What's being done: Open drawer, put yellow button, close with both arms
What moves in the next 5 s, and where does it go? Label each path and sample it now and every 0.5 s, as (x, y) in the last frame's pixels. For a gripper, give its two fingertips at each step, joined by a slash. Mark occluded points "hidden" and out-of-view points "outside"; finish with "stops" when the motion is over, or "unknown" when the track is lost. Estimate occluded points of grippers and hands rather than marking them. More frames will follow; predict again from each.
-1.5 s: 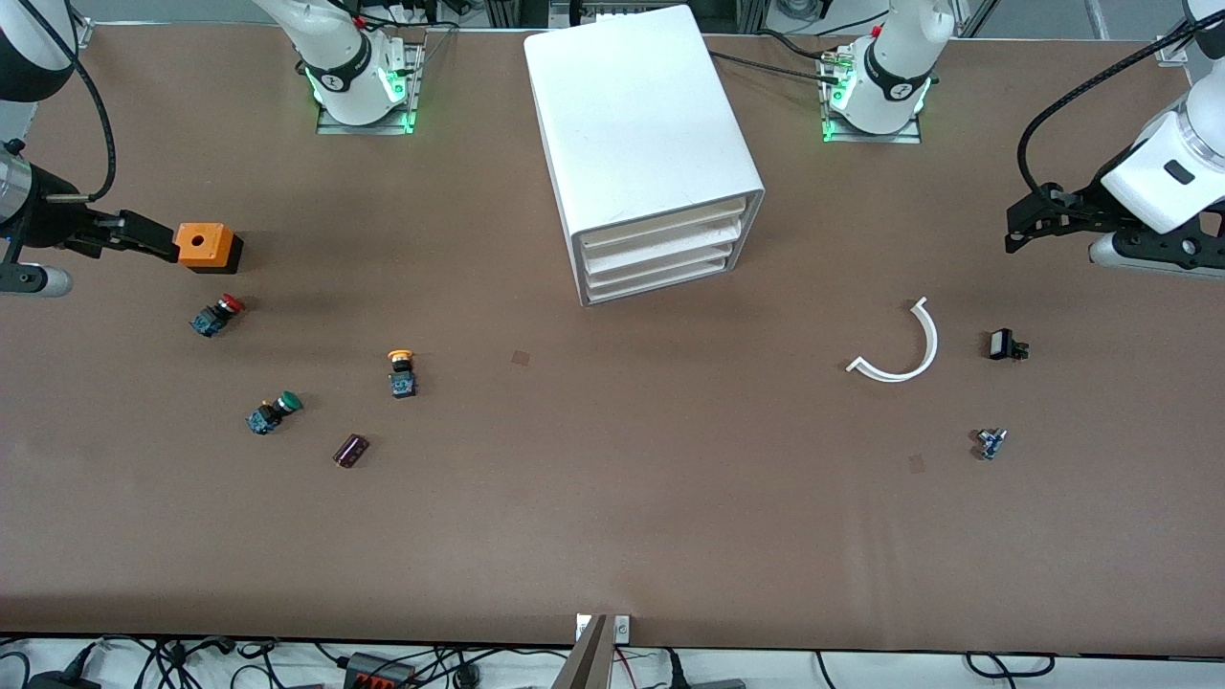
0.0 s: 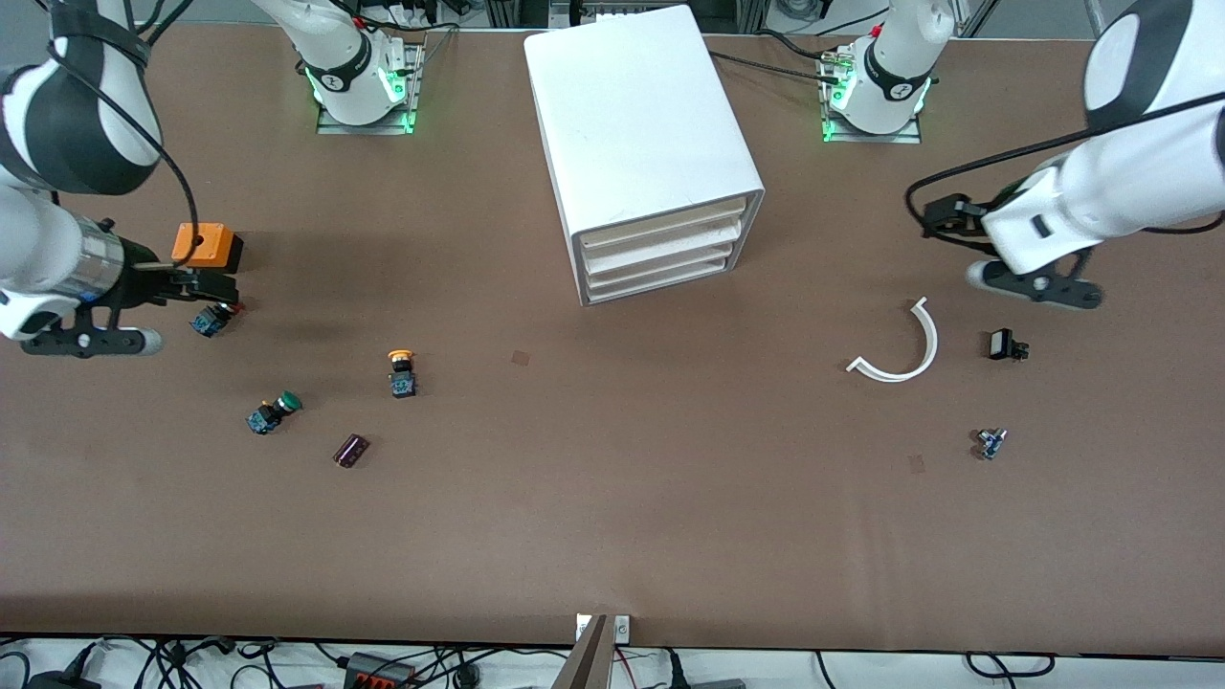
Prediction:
yellow push button: (402, 373) (402, 373) (402, 373) (402, 373) (402, 373) (402, 373) (404, 373) (400, 392) (411, 389) (544, 319) (655, 256)
white cabinet drawer: (660, 216) (660, 216) (660, 216) (660, 216) (660, 216) (660, 216) (664, 229) (675, 259) stops
robot's left gripper: (924, 231)/(989, 247) (824, 230)/(856, 267) (746, 256)/(750, 290) (696, 219)/(694, 241) (701, 203)/(701, 215) (704, 205)/(704, 209) (709, 231)/(710, 234) (729, 280)/(730, 285) (755, 297)/(763, 320) (837, 302)/(879, 326) (921, 324)/(984, 346)
robot's right gripper: (168, 300)/(233, 299) (265, 341)/(325, 333) (330, 373)/(384, 361) (354, 385)/(405, 370) (364, 387)/(413, 372) (374, 384)/(420, 370) (390, 380)/(411, 373) (385, 403)/(407, 397) (397, 410)/(422, 400) (516, 360)/(542, 346) (633, 291)/(659, 279)

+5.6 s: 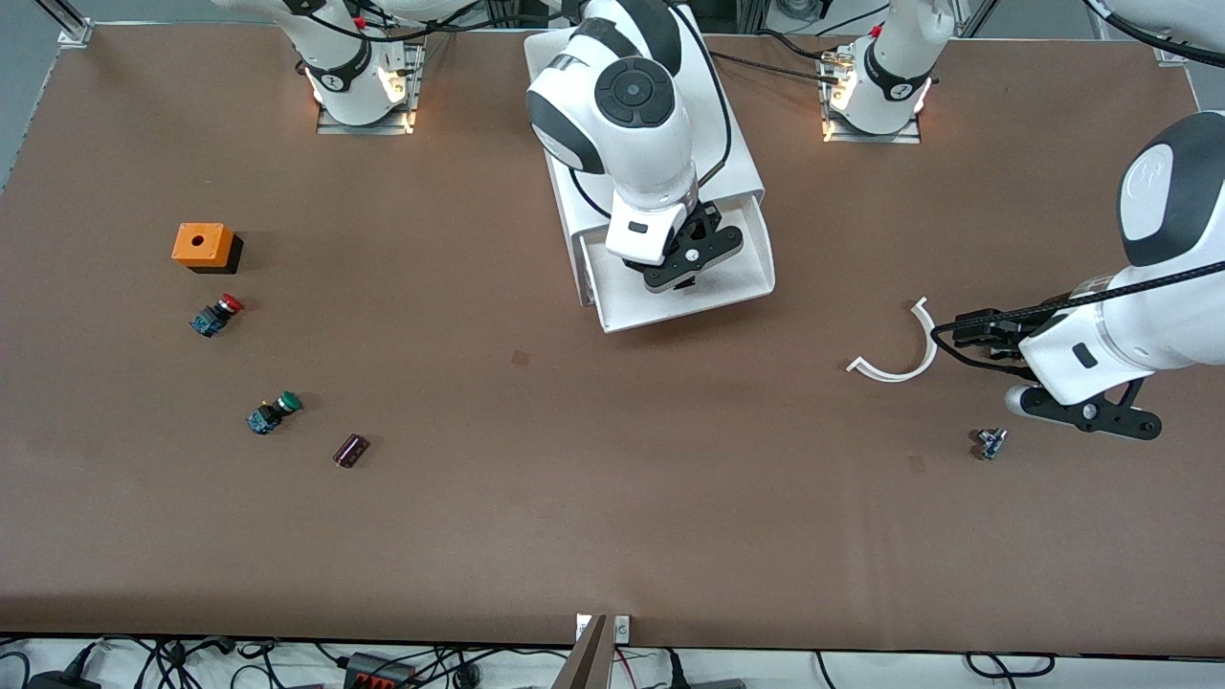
white cabinet drawer: (678, 262) (678, 262) (678, 262) (678, 262) (678, 262) (678, 262) (678, 262) (677, 260) (672, 249) (663, 225) (660, 217)
robot's left gripper: (959, 339)/(1031, 355) (959, 340)/(1032, 354) (958, 339)/(1031, 354) (948, 342)/(1022, 352) (892, 353)/(961, 358) (783, 356)/(844, 348) (712, 349)/(769, 340) (693, 345)/(749, 337) (670, 300)/(725, 294) (653, 256)/(709, 253) (650, 245)/(705, 244)
robot's right gripper: (664, 271)/(687, 260) (659, 271)/(682, 261) (642, 276)/(684, 259) (590, 286)/(652, 267) (453, 332)/(523, 327) (242, 386)/(307, 393) (157, 384)/(223, 392) (74, 326)/(149, 332) (81, 298)/(156, 301) (95, 270)/(168, 273) (97, 271)/(170, 274)

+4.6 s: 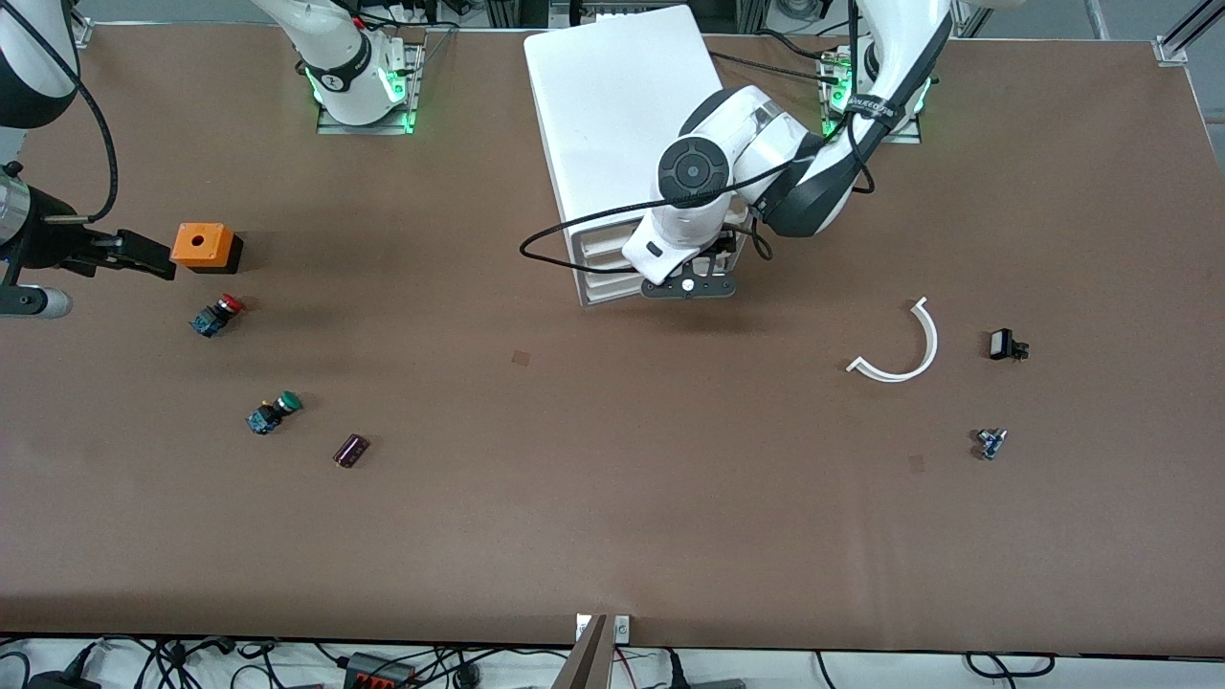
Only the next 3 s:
robot's left gripper: (653, 253)/(708, 251) (651, 246)/(706, 244) (721, 298)/(782, 293) (875, 325)/(944, 328) (962, 299)/(1035, 306) (995, 278)/(1072, 290) (998, 270)/(1074, 280)

